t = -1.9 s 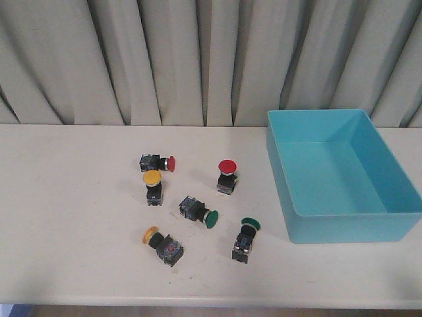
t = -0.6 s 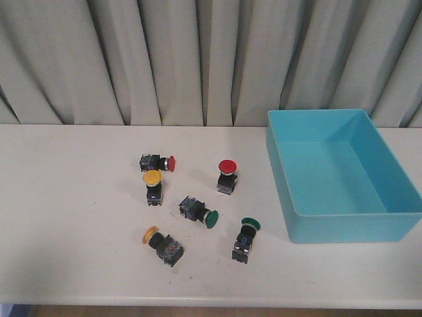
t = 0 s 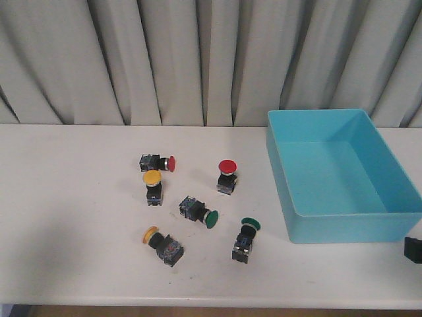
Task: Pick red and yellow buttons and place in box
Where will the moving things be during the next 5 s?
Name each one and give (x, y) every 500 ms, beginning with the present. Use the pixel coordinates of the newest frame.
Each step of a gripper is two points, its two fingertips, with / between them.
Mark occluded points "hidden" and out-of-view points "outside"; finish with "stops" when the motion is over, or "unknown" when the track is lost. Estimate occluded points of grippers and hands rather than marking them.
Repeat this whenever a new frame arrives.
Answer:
red mushroom push button: (228, 177) (228, 177) (228, 177) (228, 177) (228, 177) (228, 177) (228, 177) (228, 177) (217, 147) (168, 142) (116, 191)
left gripper: outside outside outside (177, 162)/(196, 169) (202, 162)/(224, 170) (215, 168)/(240, 175) (216, 175)/(240, 181) (220, 177)/(235, 181) (211, 147)/(225, 151) (162, 140)/(178, 147) (115, 186)/(131, 196)
right gripper: outside (411, 221)/(413, 226) (406, 222)/(409, 226) (402, 222)/(404, 227) stops

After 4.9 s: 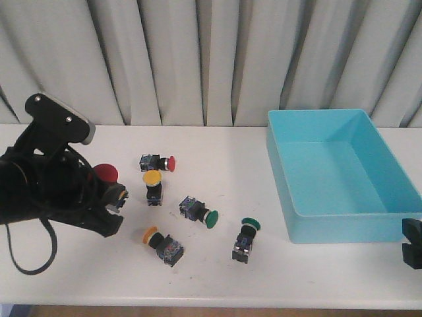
red mushroom push button: (110, 188) (142, 207) (207, 204) (212, 211) (213, 213) (213, 213) (213, 212) (221, 205) (228, 198) (247, 192) (283, 188)
left gripper: (109, 184)/(125, 193) (142, 197)/(157, 212) (210, 188)/(216, 217) (212, 190)/(220, 226) (212, 191)/(221, 227) (212, 191)/(221, 227) (212, 190)/(221, 227) (204, 183)/(217, 230) (195, 175)/(213, 233) (190, 172)/(210, 236) (189, 177)/(207, 238)
right gripper: (403, 221)/(405, 227) (403, 221)/(405, 227) (402, 221)/(404, 226) (353, 229)/(384, 203) (291, 235)/(306, 192) (232, 243)/(226, 187) (210, 254)/(211, 194) (218, 243)/(220, 192) (226, 233)/(230, 190) (245, 222)/(251, 188) (279, 210)/(290, 187)

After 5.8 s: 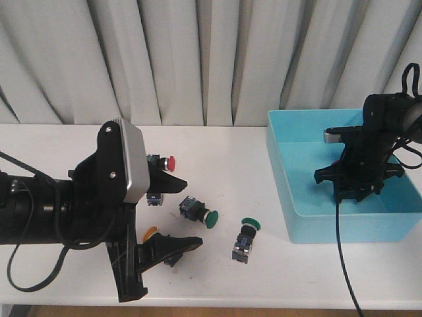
red mushroom push button: (342, 181) (342, 190) (342, 193) stops
yellow mushroom push button: (153, 188) (153, 188) (153, 188) (153, 188) (153, 188) (153, 188) (153, 188) (152, 185) (149, 174) (146, 162) (109, 166)
left gripper: (187, 184)/(202, 242) (183, 176)/(200, 230) (172, 172)/(193, 215) (158, 170)/(183, 198) (143, 169)/(172, 180) (142, 175)/(170, 183) (143, 181)/(169, 188) (143, 184)/(166, 190) (142, 173)/(161, 178) (140, 161)/(155, 166) (108, 160)/(127, 167)
right gripper: (335, 190)/(352, 185) (323, 169)/(350, 164) (318, 170)/(344, 164) (316, 185)/(335, 177) (315, 200)/(327, 190) stops

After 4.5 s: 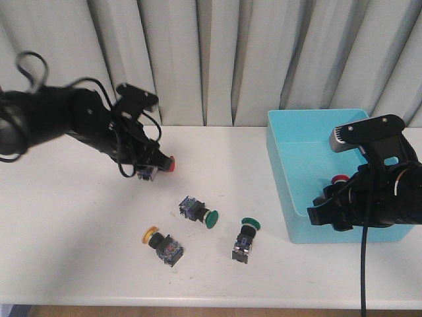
yellow mushroom push button: (146, 162) (110, 166) (171, 208) (211, 215) (214, 213) (214, 213) (214, 213) (214, 213) (215, 214) (214, 215) (279, 156)
left gripper: (140, 161)/(155, 166) (109, 160)/(127, 167) (176, 195)/(188, 218) (221, 196)/(227, 230) (226, 193)/(231, 229) (226, 193)/(231, 229) (226, 193)/(231, 229) (226, 193)/(231, 229) (226, 195)/(231, 230) (218, 176)/(231, 242) (188, 147)/(212, 203)
right gripper: (315, 201)/(326, 191) (315, 201)/(326, 191) (315, 211)/(326, 199) (296, 234)/(309, 213) (256, 251)/(268, 213) (240, 250)/(237, 189) (228, 244)/(222, 184) (218, 245)/(220, 195) (216, 243)/(221, 199) (217, 237)/(218, 204) (277, 175)/(287, 157)

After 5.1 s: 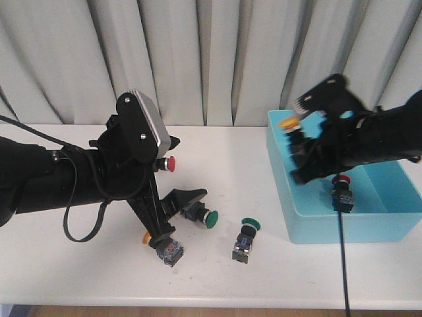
yellow mushroom push button: (297, 140) (326, 167) (316, 184) (315, 187) stops
left gripper: (180, 141)/(207, 192) (180, 141)/(204, 186) (180, 141)/(204, 186) (180, 141)/(204, 186) (180, 141)/(204, 186) (181, 144)/(203, 183) (187, 156)/(196, 170) (190, 161)/(194, 165) (182, 160)/(185, 165) (88, 155)/(91, 160) outside
right gripper: (293, 158)/(305, 143) (319, 180)/(334, 171) (310, 191)/(326, 185) (311, 172)/(331, 165) (325, 169)/(349, 162) (376, 220)/(405, 212) (399, 235)/(417, 227) (408, 240)/(421, 232) stops

